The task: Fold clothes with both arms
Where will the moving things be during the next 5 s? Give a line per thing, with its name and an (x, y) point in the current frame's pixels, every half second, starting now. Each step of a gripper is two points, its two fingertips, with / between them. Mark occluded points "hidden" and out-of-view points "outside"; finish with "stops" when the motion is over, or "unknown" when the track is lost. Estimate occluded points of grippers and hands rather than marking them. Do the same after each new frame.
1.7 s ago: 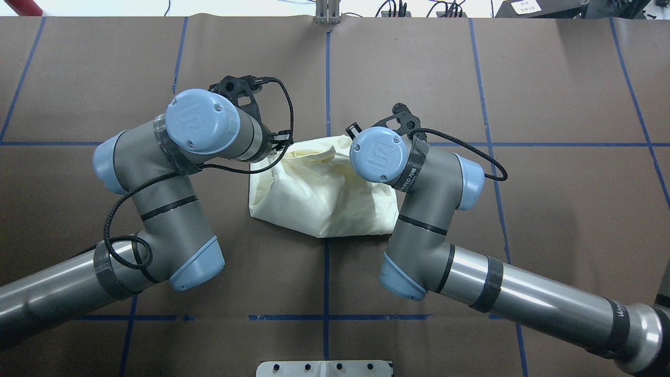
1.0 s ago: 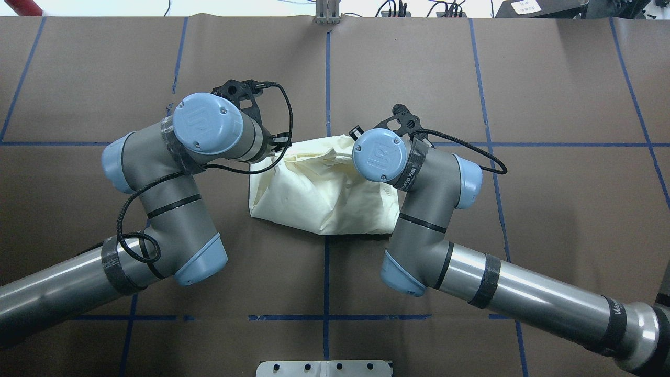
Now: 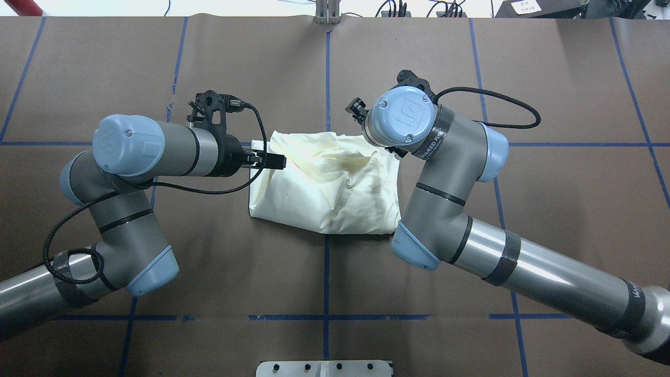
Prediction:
robot's left gripper: (250, 157)/(284, 162) (261, 162)/(285, 181) (261, 174)/(277, 200) (262, 181)/(274, 208) (268, 183)/(278, 210) (274, 183)/(283, 208) (277, 191)/(282, 205) (273, 210)/(274, 212) (269, 221)/(269, 222) (263, 219)/(272, 226) (258, 219)/(271, 226)

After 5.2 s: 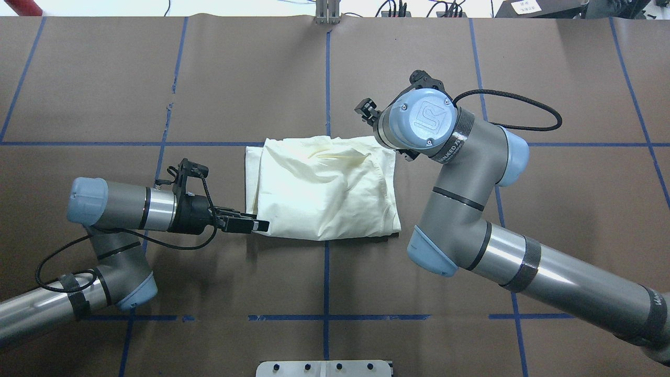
robot's left gripper: (258, 220)/(269, 227) (258, 225)/(262, 227) (258, 225)/(258, 226) (251, 219)/(256, 222) (228, 187)/(249, 192) (224, 170)/(251, 174) stops
robot's right gripper: (367, 119)/(396, 146) (368, 119)/(396, 146) (367, 119)/(396, 146) (365, 121)/(395, 147) (366, 131)/(402, 151) (355, 166)/(395, 175) (356, 176)/(395, 178) (355, 175)/(392, 175) (358, 161)/(395, 162) (354, 141)/(390, 142) (348, 116)/(385, 119)

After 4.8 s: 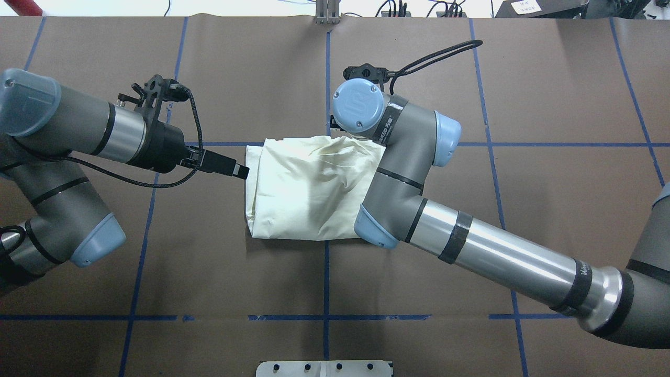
robot's left gripper: (220, 167)/(247, 174) (213, 163)/(243, 168) (163, 123)/(196, 130) (71, 64)/(108, 83) outside outside outside outside stops
robot's right gripper: (349, 129)/(386, 131) (361, 100)/(399, 104) (445, 67)/(487, 65) (598, 51)/(642, 39) outside outside outside outside outside stops

